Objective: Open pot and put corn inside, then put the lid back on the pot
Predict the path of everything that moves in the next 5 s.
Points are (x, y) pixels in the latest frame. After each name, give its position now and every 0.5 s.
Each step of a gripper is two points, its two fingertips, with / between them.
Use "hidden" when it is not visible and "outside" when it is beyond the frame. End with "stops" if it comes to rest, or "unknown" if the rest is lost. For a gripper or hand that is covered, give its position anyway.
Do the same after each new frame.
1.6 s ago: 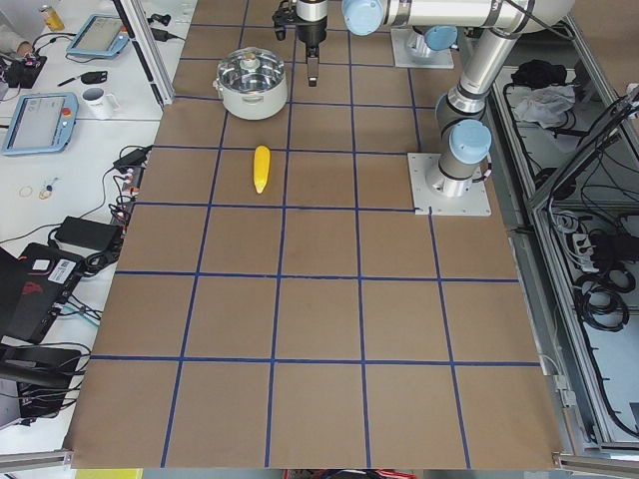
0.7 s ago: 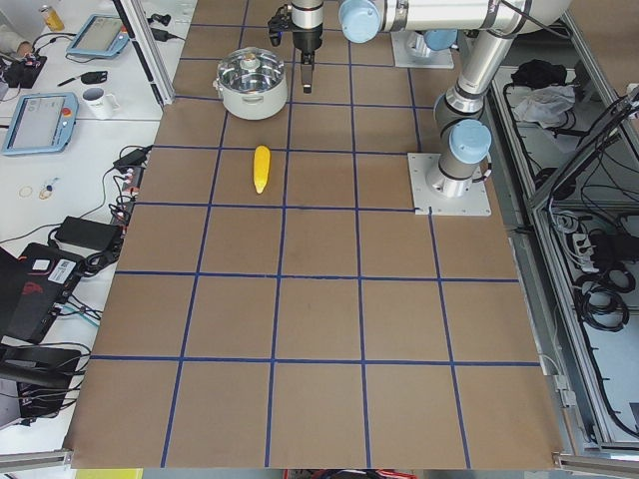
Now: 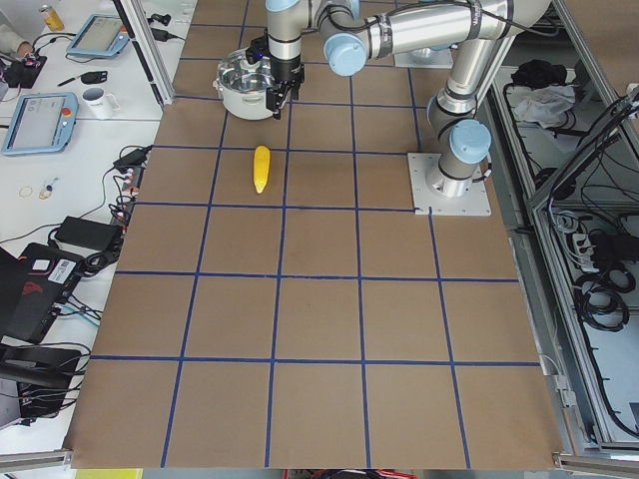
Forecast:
yellow corn cob: (262, 169) (262, 169) (262, 169) (262, 169) (262, 169) (262, 169) (261, 168) (259, 165) (258, 163) (255, 154) (253, 148)
robot's left gripper: (278, 119)/(294, 101) (257, 135)/(281, 123) (249, 147)/(276, 140) (244, 158)/(270, 154) (247, 167)/(272, 164) (249, 172)/(274, 168) (251, 175)/(275, 170) (255, 176)/(273, 173) (254, 168)/(265, 166) (250, 157)/(260, 156) (250, 156)/(259, 155)
robot's right gripper: outside outside (250, 30)/(250, 14) (247, 55)/(249, 39) (248, 64)/(251, 49) (249, 65)/(251, 56) (249, 66)/(251, 57) (247, 67)/(250, 57) stops

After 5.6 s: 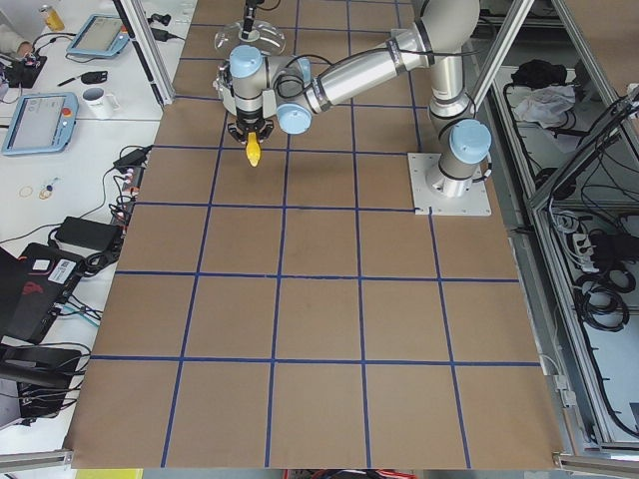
yellow corn cob: (253, 144) (253, 117) (253, 91) (253, 67) (250, 71) (247, 76) stops
glass pot lid: (250, 40) (262, 30) (275, 21) (287, 12) (288, 12) (289, 12) (287, 13) (283, 17) (276, 24) (259, 43) (254, 57)
robot's left gripper: (248, 149)/(258, 148) (238, 110)/(247, 111) (237, 75)/(246, 77) (248, 66)/(256, 68) (243, 68)/(251, 70) (241, 70)/(250, 73) (233, 60)/(257, 67) (231, 55)/(257, 61) (230, 73)/(254, 68) (259, 81)/(269, 63) (289, 85)/(290, 66)
robot's right gripper: (244, 40)/(245, 31) outside outside outside outside outside outside outside outside (253, 38)/(254, 30) (250, 55)/(251, 47)

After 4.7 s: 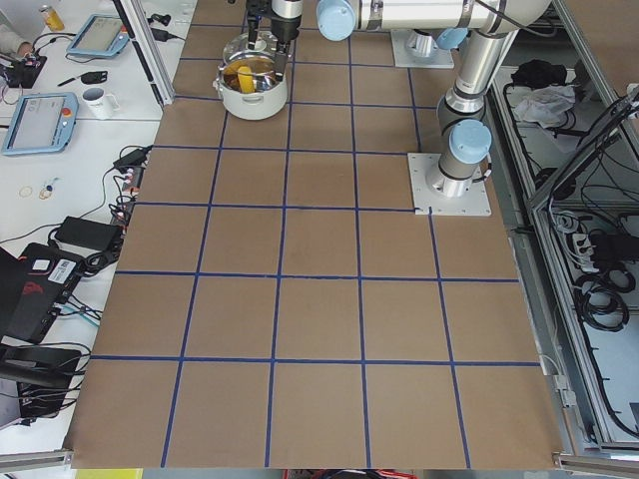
glass pot lid: (256, 53) (254, 61) (252, 66) stops
robot's left gripper: (277, 81)/(281, 61) (293, 87)/(293, 69) (297, 83)/(297, 62) (300, 80)/(300, 58) (304, 83)/(303, 62) (303, 84)/(303, 63) stops
robot's right gripper: (251, 49)/(252, 41) (249, 59)/(251, 52) (247, 65)/(248, 57) (245, 65)/(247, 57) (245, 66)/(246, 58) (244, 66)/(246, 59) (244, 67)/(246, 59) (245, 67)/(246, 60) (245, 69)/(247, 61) (246, 64)/(248, 49) (261, 21)/(263, 6)

